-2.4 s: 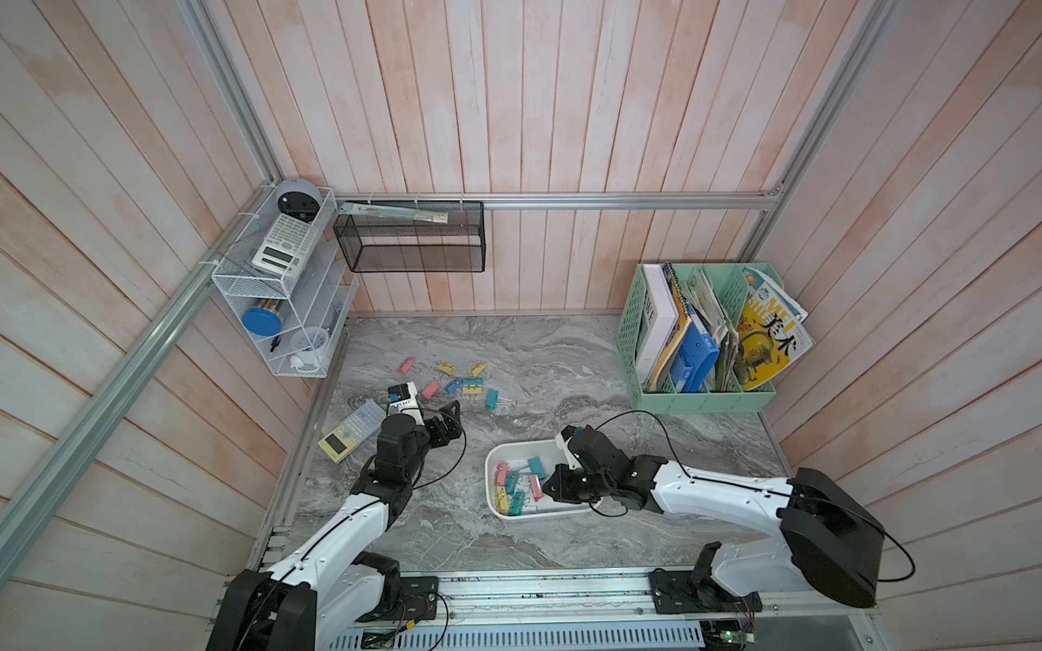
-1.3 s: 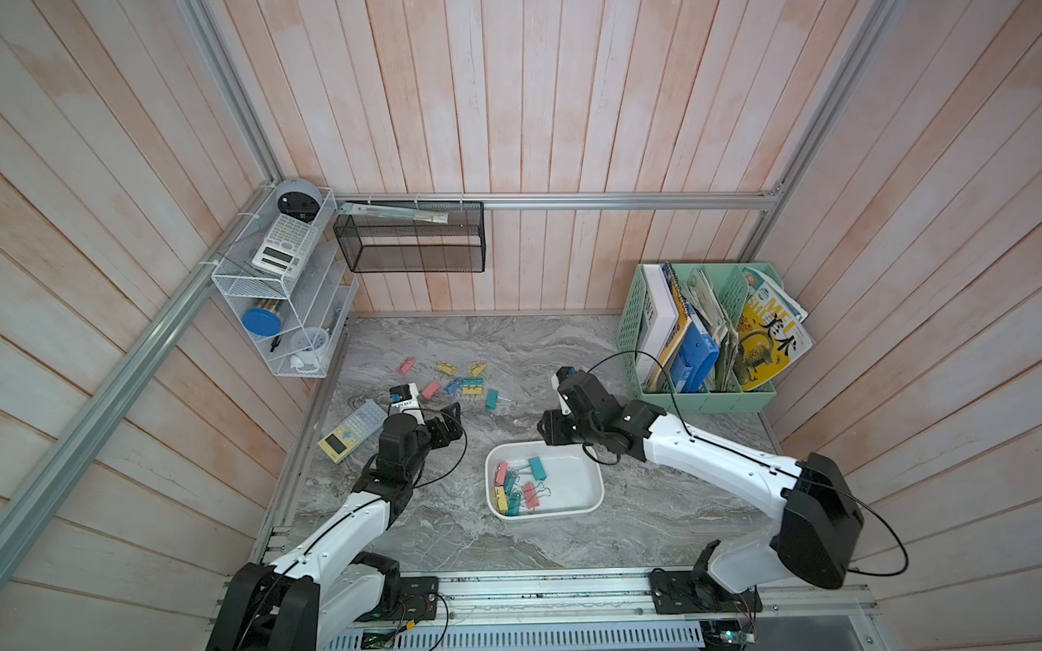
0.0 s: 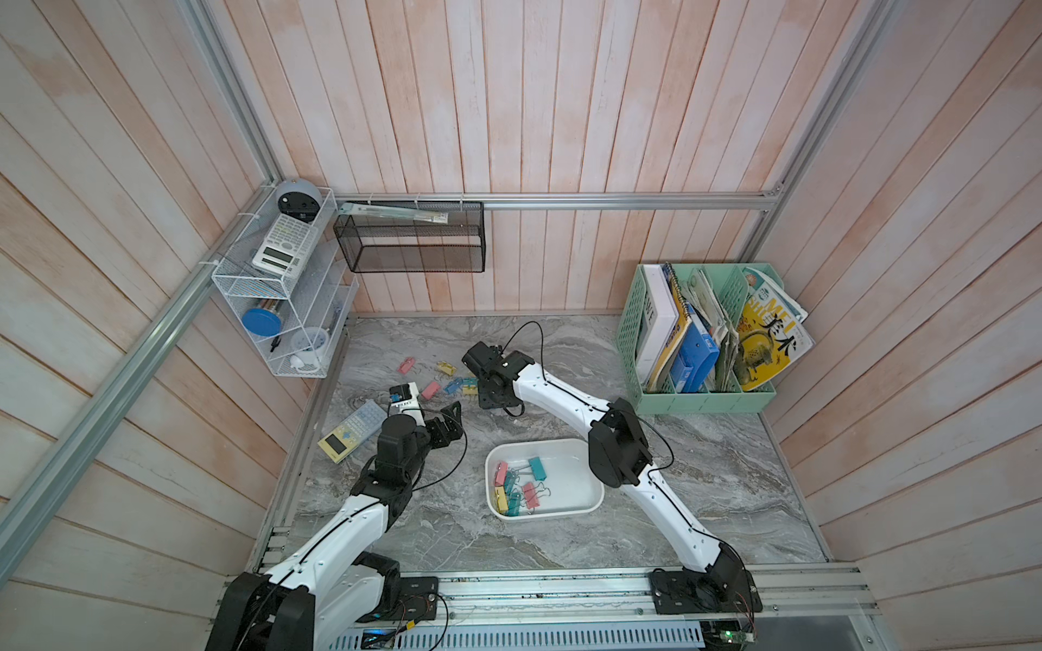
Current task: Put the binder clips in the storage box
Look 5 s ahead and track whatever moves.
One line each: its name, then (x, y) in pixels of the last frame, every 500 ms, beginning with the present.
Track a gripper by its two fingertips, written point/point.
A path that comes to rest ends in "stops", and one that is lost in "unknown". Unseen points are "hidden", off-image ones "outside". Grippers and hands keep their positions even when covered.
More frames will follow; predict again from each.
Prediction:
robot's left gripper: (423, 412)/(459, 404) (423, 412)/(459, 404) (423, 412)/(459, 404) (423, 412)/(459, 404) (427, 411)/(463, 404) (437, 409)/(472, 405) (437, 412)/(473, 408) (440, 395)/(475, 391) (461, 394)/(471, 384) stops
robot's right gripper: (487, 400)/(504, 399) (484, 400)/(502, 398) (480, 395)/(497, 394) (483, 403)/(495, 402) (498, 410)/(509, 408) (545, 444)/(557, 442) (521, 487)/(535, 482) (547, 449)/(582, 444) (573, 429)/(605, 436) (568, 434)/(598, 442) (567, 434)/(597, 442)

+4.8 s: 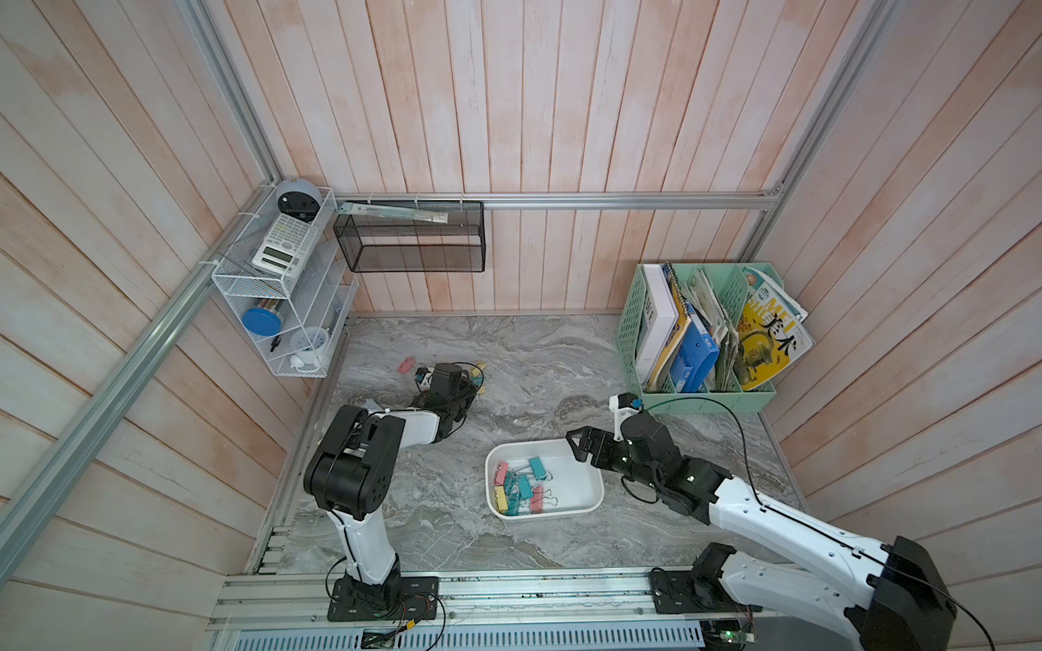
yellow binder clip: (479, 389) hidden (487, 392) hidden hidden hidden hidden (541, 470) stops
robot's left gripper: (469, 388)/(470, 386) (473, 391)/(477, 384) (480, 396)/(480, 395) (504, 388)/(506, 388) (546, 454)/(547, 455) (541, 461)/(542, 461) (545, 458)/(560, 465) (531, 400)/(556, 403) (464, 383)/(487, 376) (477, 384)/(488, 369) (485, 379)/(486, 378)
robot's right gripper: (567, 435)/(598, 442) (567, 434)/(597, 442) (581, 424)/(612, 435) (600, 421)/(632, 435) (627, 415)/(658, 435) (636, 425)/(666, 444) (634, 425)/(664, 445) (635, 424)/(664, 443) (587, 442)/(616, 446) (578, 436)/(609, 443) (584, 434)/(616, 440)

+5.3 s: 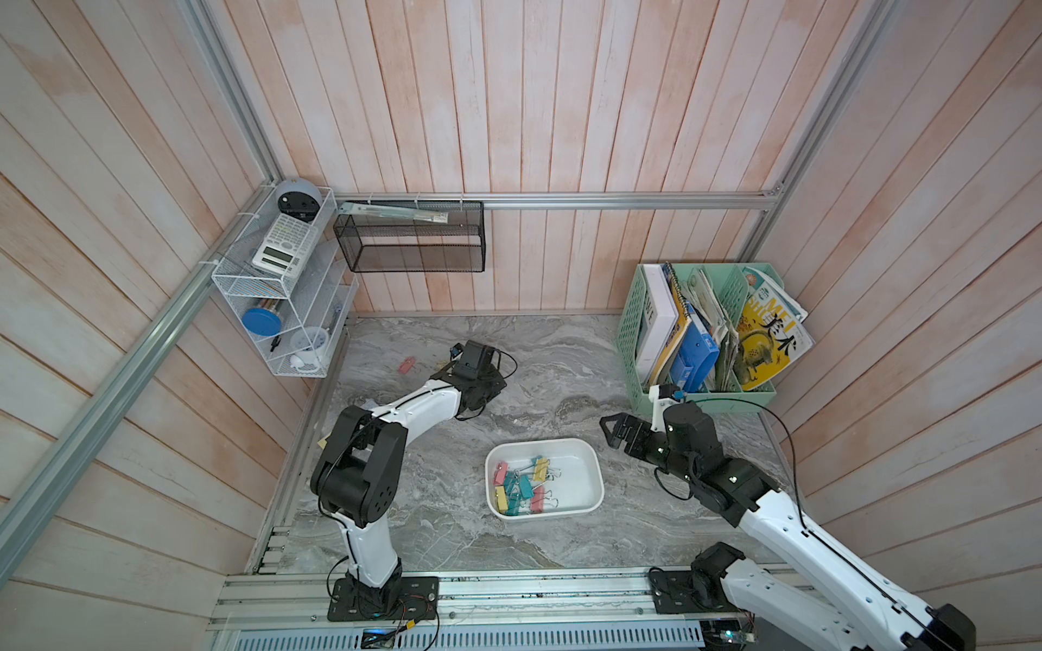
robot's left gripper: (495, 386)/(496, 386) (535, 416)/(537, 416) (536, 465)/(537, 465) (525, 469)/(537, 475) (494, 385)/(509, 386) (473, 353)/(492, 357) (475, 352)/(483, 355) (481, 361)/(482, 361) (513, 376)/(514, 376) (570, 449)/(572, 449) (558, 459)/(559, 460)
robot's right gripper: (602, 420)/(633, 433) (620, 416)/(646, 437) (620, 417)/(646, 437) (621, 418)/(647, 438) (606, 422)/(634, 436) (587, 422)/(618, 430) (581, 416)/(613, 423) (585, 410)/(616, 420) (608, 411)/(631, 431) (629, 408)/(649, 433) (637, 416)/(655, 443)

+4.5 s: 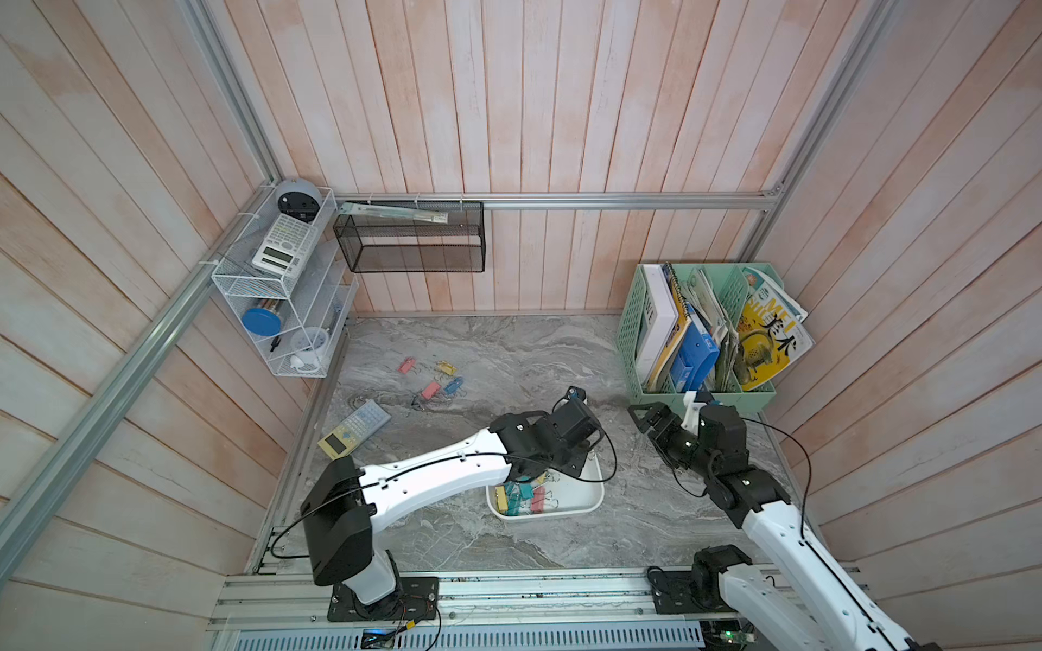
robot's left gripper: (570, 449)/(572, 449) (558, 459)/(559, 460) (543, 453)/(556, 457) (495, 368)/(508, 366) (455, 382)/(469, 387) (448, 381)/(462, 386) (454, 381)/(455, 382) (482, 375)/(484, 375) (574, 452)/(576, 453) (556, 469)/(558, 470) (557, 459)/(567, 464)
robot's right gripper: (629, 408)/(649, 434) (637, 416)/(655, 443) (634, 416)/(653, 443) (636, 414)/(654, 441) (637, 415)/(655, 442) (621, 418)/(641, 438) (561, 437)/(587, 441) (584, 417)/(612, 428) (614, 413)/(636, 436) stops

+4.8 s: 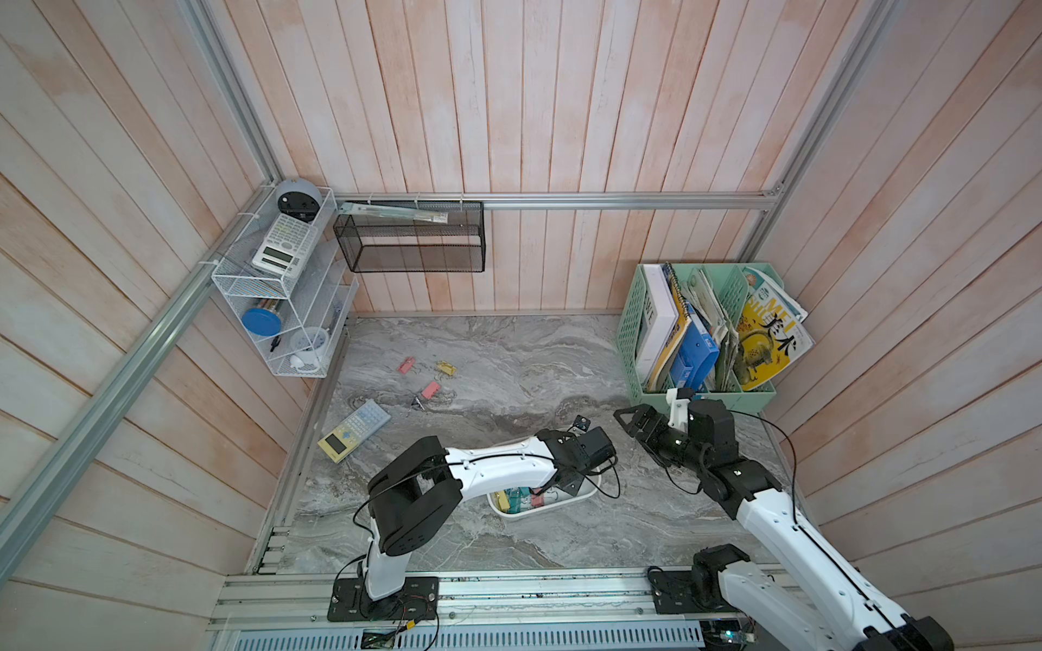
blue binder clip: (418, 400) (418, 400) (418, 400) hidden hidden hidden (560, 372) (567, 370) (570, 380) (568, 430) hidden
robot's left gripper: (554, 467)/(562, 472) (522, 395)/(533, 397) (401, 383)/(419, 379) (407, 399)/(419, 397) (427, 391)/(430, 390) (519, 359)/(522, 358) (557, 366)/(559, 366) (561, 365)/(563, 364) (554, 375)/(572, 373) (464, 364)/(505, 359) (448, 378)/(489, 371)
robot's right gripper: (615, 413)/(637, 436) (601, 416)/(625, 433) (574, 424)/(601, 434) (576, 422)/(603, 432) (575, 422)/(603, 432) (561, 406)/(582, 418) (565, 383)/(571, 392) (574, 378)/(576, 383) (579, 383)/(579, 384) (576, 453)/(578, 453) (581, 455)/(583, 454)

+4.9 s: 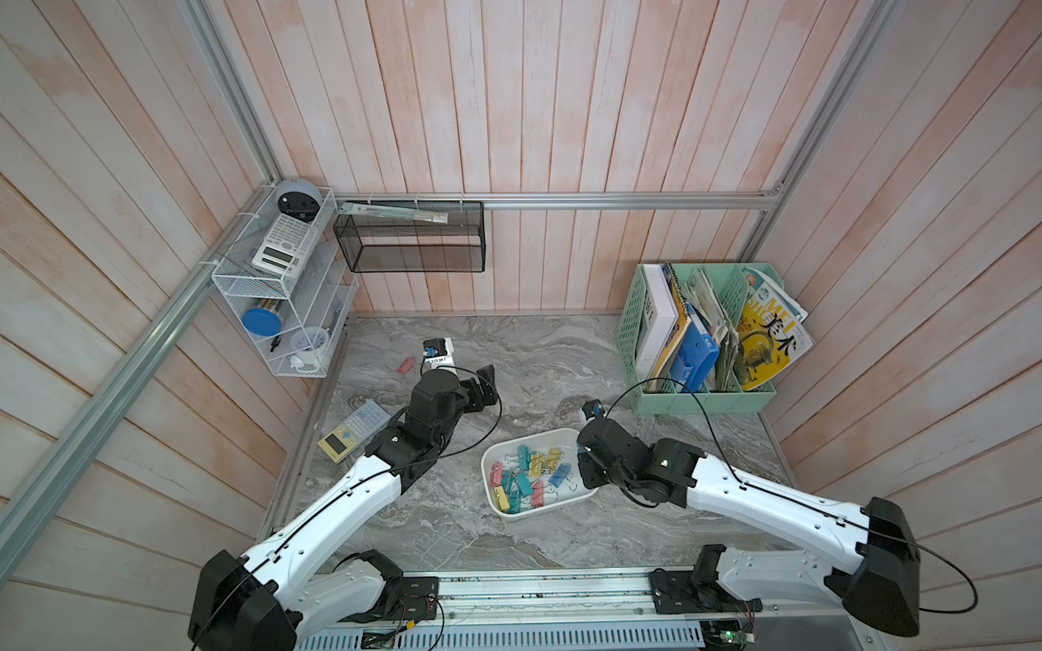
yellow binder clip: hidden hidden hidden (446, 369) (455, 368) (482, 374) hidden hidden hidden (560, 467) (560, 467)
robot's left gripper: (450, 375)/(492, 368) (424, 389)/(463, 377) (415, 382)/(444, 372) (433, 375)/(449, 357) (445, 361)/(445, 361) (484, 366)/(484, 365) (554, 401)/(555, 402) (581, 445)/(582, 446) (567, 463)/(573, 467) (544, 405)/(554, 409) (424, 380)/(439, 379)
robot's right gripper: (586, 457)/(588, 456) (570, 462)/(578, 459) (573, 442)/(602, 434) (573, 438)/(610, 430) (575, 437)/(611, 431) (600, 420)/(630, 432) (616, 416)/(637, 440) (625, 415)/(645, 439) (625, 417)/(645, 442) (621, 417)/(641, 440) (584, 424)/(609, 437)

